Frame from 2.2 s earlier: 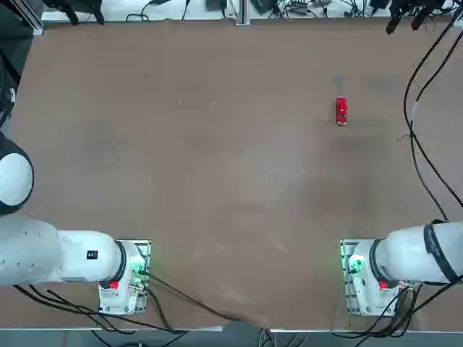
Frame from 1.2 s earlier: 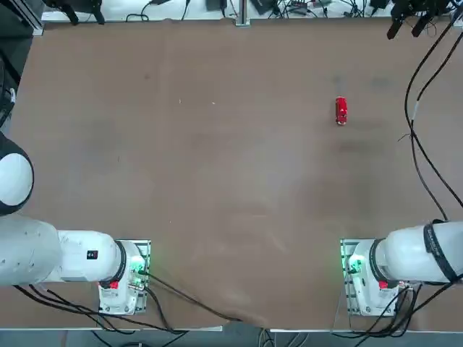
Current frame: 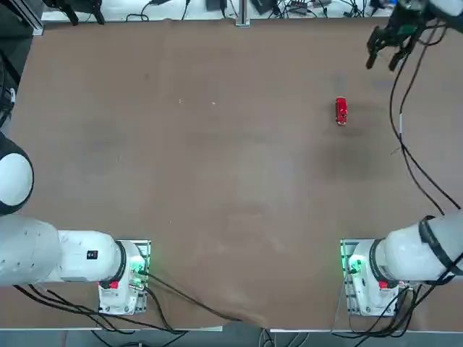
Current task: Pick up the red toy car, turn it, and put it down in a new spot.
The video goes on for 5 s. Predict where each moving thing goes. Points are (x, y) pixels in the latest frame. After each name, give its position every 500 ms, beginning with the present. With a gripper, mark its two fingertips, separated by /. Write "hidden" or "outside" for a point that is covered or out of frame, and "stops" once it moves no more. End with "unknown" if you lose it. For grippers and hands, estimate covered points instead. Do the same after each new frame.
red toy car: (341, 111) (341, 111) (341, 111) (341, 111) (341, 111) (342, 109) (352, 94) (373, 64) (397, 51) (422, 59) (427, 68)
right gripper: (368, 67)/(391, 69) (356, 80)/(377, 82) (344, 93)/(363, 95) (335, 104)/(352, 106) (335, 109)/(349, 111) (337, 108)/(349, 110) (347, 93)/(358, 95) (368, 61)/(380, 67) (395, 47)/(404, 57) (425, 53)/(430, 66) (428, 62)/(431, 75)

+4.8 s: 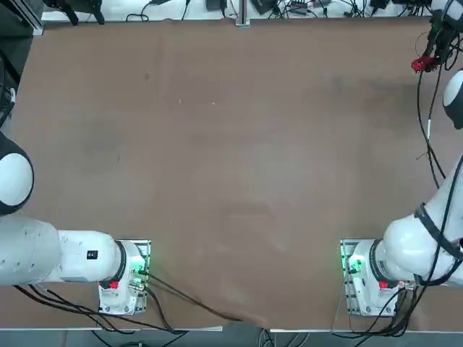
red toy car: (424, 64) (428, 73) (427, 82) stops
right gripper: (425, 57)/(429, 70) (429, 67)/(432, 81) (428, 76)/(430, 89) (428, 77)/(430, 90) (428, 76)/(430, 90) (429, 70)/(434, 89) (440, 56)/(448, 77) (440, 35)/(455, 56) (421, 15)/(441, 30) (400, 14)/(425, 18) (383, 28)/(410, 25)

